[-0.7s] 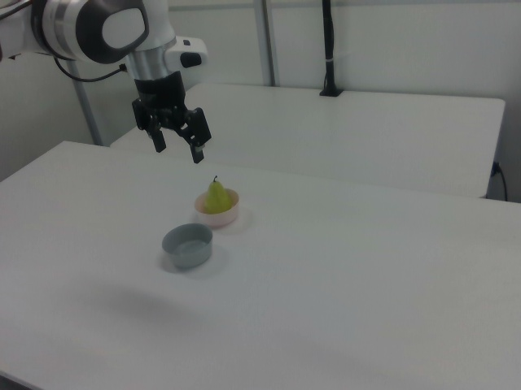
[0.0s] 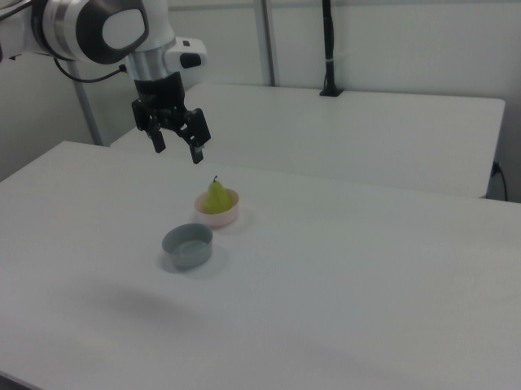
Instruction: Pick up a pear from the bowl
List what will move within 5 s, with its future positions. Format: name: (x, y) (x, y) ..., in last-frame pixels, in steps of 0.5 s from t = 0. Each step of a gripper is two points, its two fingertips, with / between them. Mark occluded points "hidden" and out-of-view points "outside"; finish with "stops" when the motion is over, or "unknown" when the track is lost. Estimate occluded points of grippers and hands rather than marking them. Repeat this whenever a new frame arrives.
green pear: (217, 200) (217, 200) (217, 200) (217, 200) (217, 200) (217, 200) (218, 200) (219, 197) (221, 195) (223, 187) (233, 176)
gripper: (198, 161)/(164, 151) (200, 163)/(163, 155) (203, 155)/(165, 152) (205, 153)/(174, 146) (206, 168)/(185, 154) (213, 175)/(189, 166) (228, 181)/(202, 180) (231, 192)/(206, 191) (227, 193)/(213, 193) (225, 177)/(211, 176) (232, 165)/(217, 164)

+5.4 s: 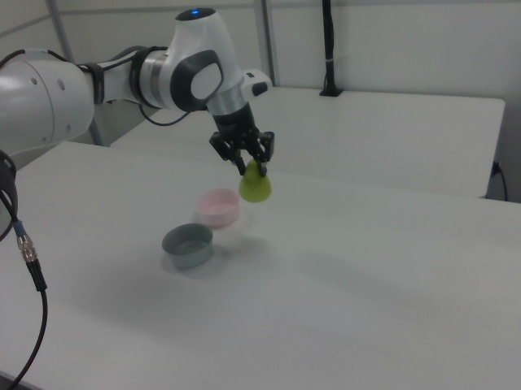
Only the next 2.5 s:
green pear: (255, 182) (302, 201) (330, 214) (332, 220) (334, 226) (335, 229)
gripper: (265, 174)/(247, 174) (320, 187)/(301, 186) (338, 215)/(320, 213) (342, 223)/(324, 220) (349, 216)/(315, 210) (279, 175)/(244, 167)

